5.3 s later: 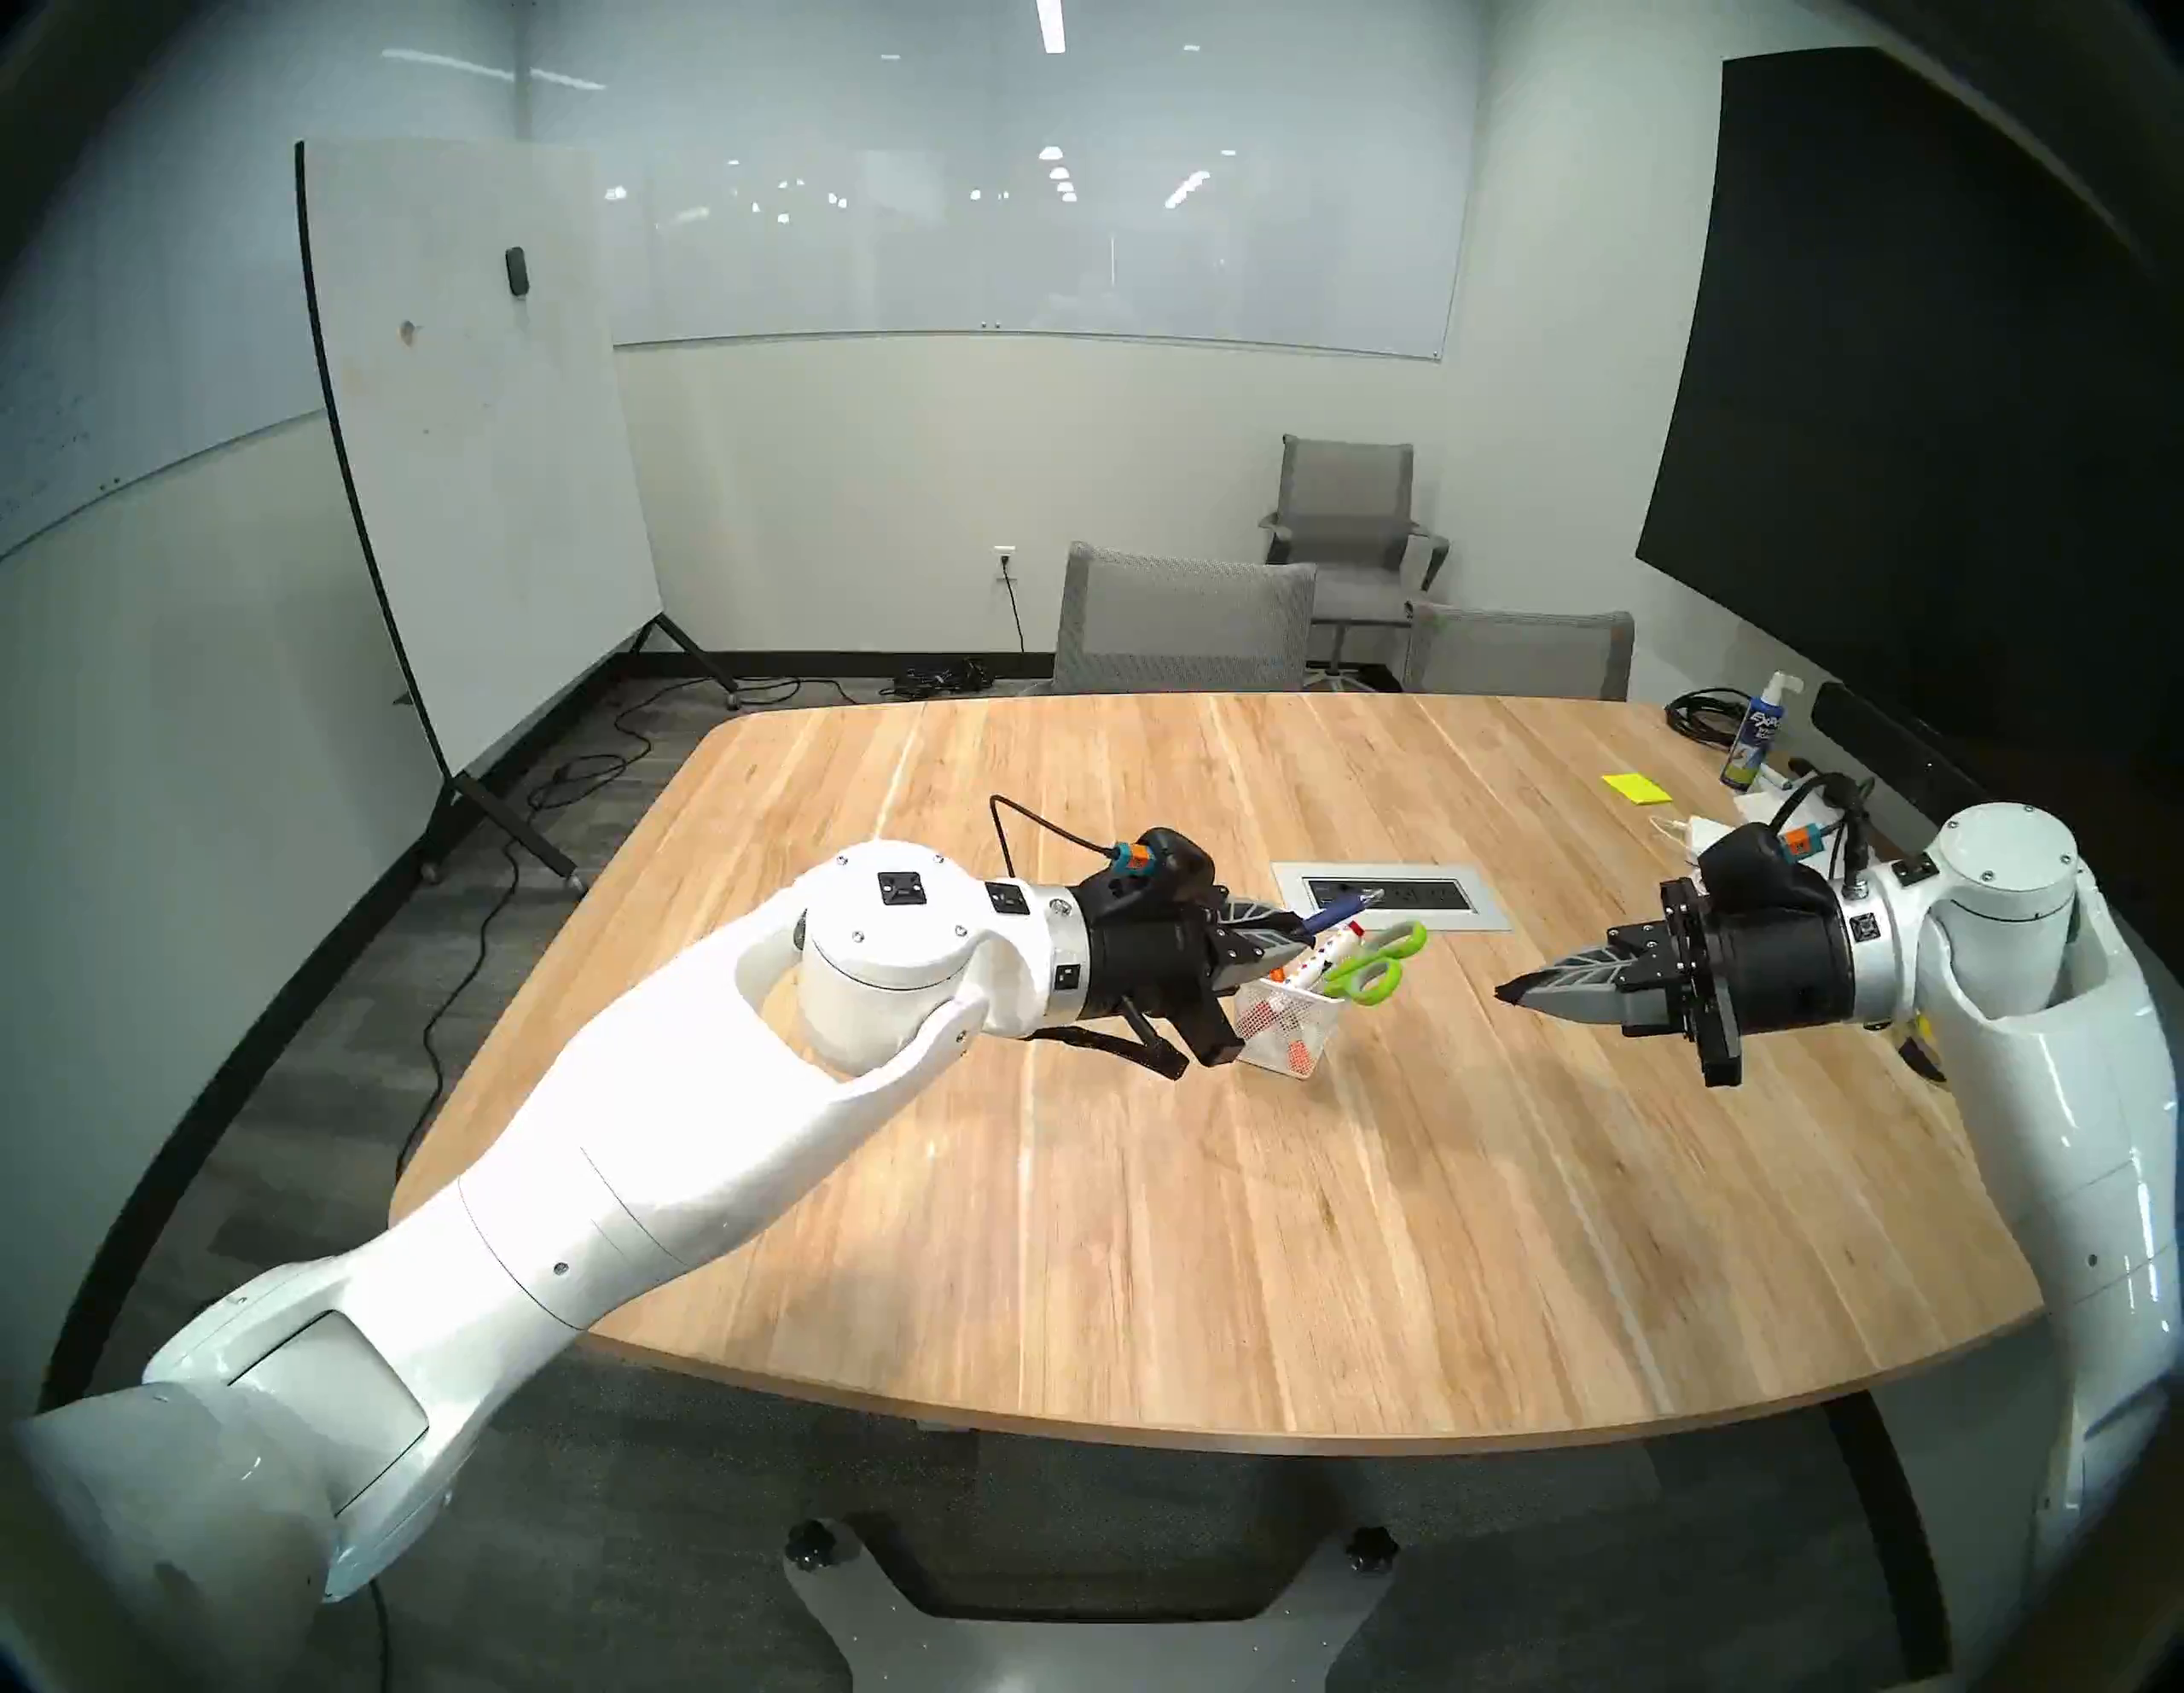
blue pen: (1297, 932) (1321, 918) (1348, 905) (1379, 911) (1399, 918) (1413, 928) stops
robot's left gripper: (1304, 926)/(1310, 936) (1328, 916)/(1335, 925) (1356, 900)/(1363, 910) (1383, 909)/(1390, 919) (1405, 915)/(1412, 926) (1415, 924)/(1421, 935) stops
robot's right gripper: (1512, 994)/(1512, 997) (1492, 977)/(1492, 981) (1481, 961)/(1480, 964) (1473, 947)/(1472, 950) (1464, 934)/(1464, 937) (1468, 917)/(1467, 920) (1470, 912)/(1469, 915) (1470, 914)/(1469, 917) (1467, 910)/(1466, 913) (1469, 897)/(1468, 900) (1463, 884)/(1463, 886)

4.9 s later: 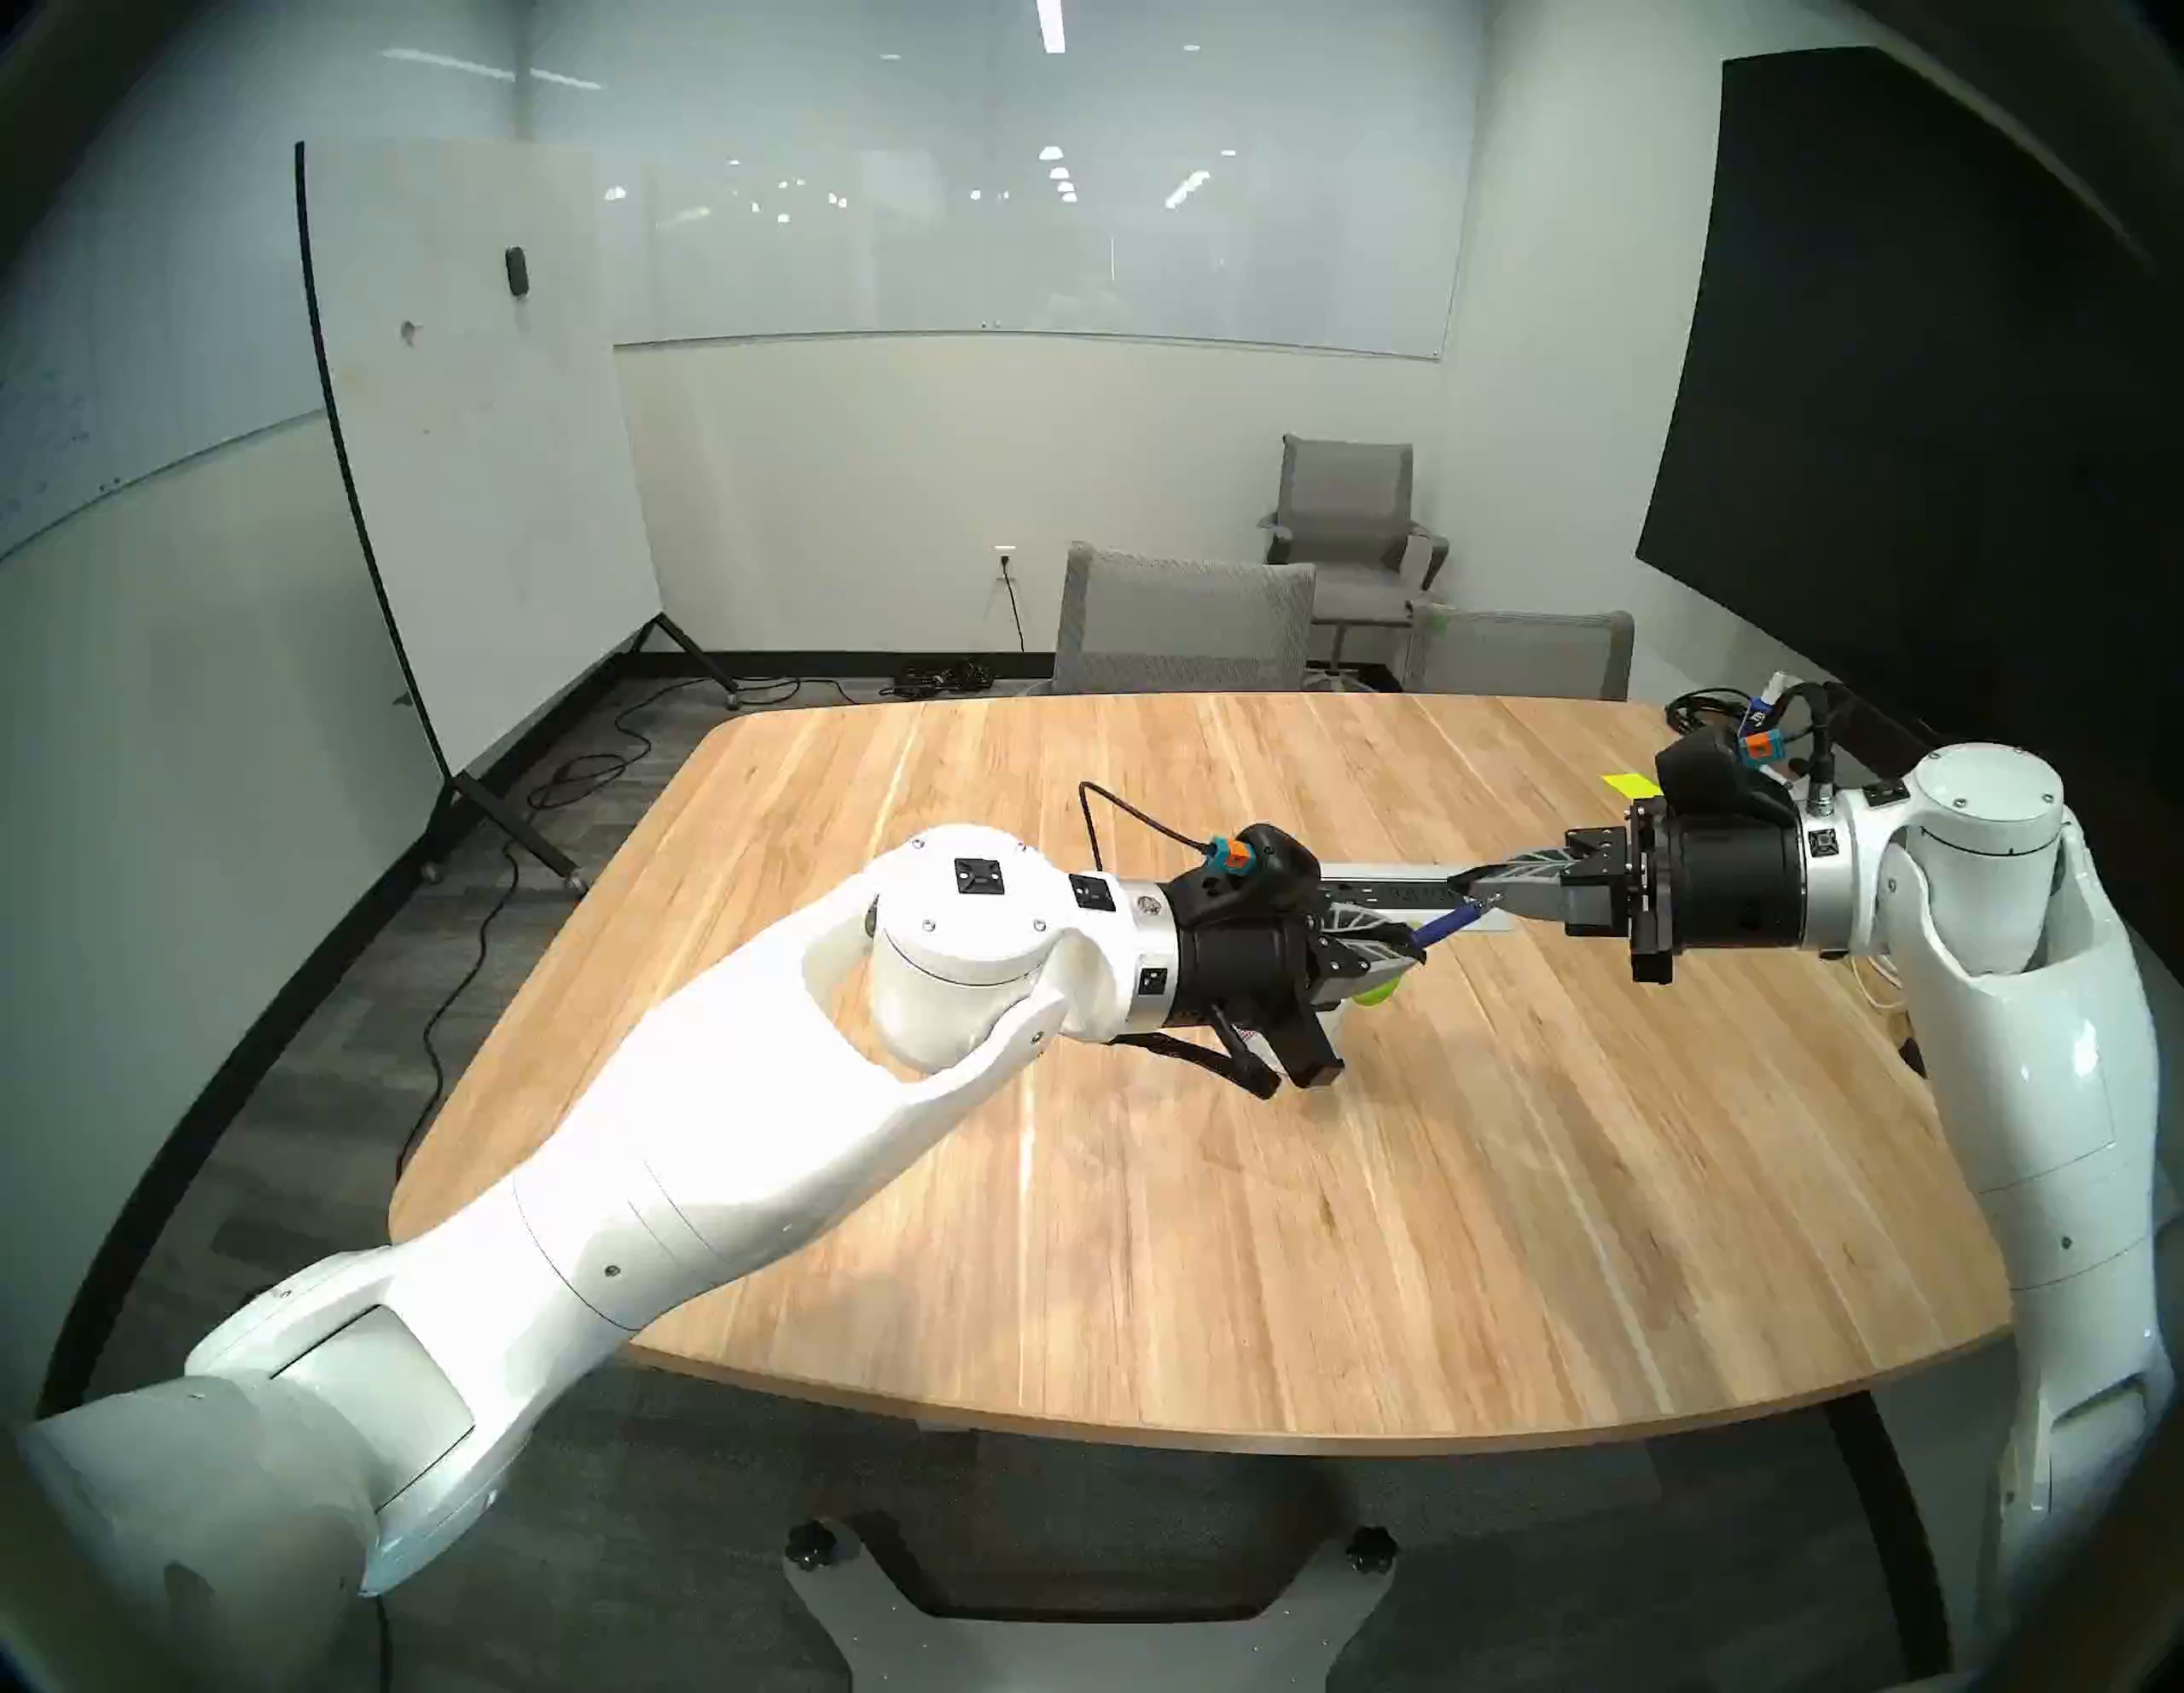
robot's right gripper: (1464, 886)/(1464, 889) (1459, 893)/(1458, 896) (1467, 901)/(1466, 904) (1485, 916)/(1485, 919) (1487, 923)/(1486, 926) (1485, 898)/(1484, 901) (1487, 878)/(1486, 881) (1481, 897)/(1480, 900) (1495, 899)/(1493, 902) (1498, 911)/(1498, 914) (1502, 923)/(1501, 926)

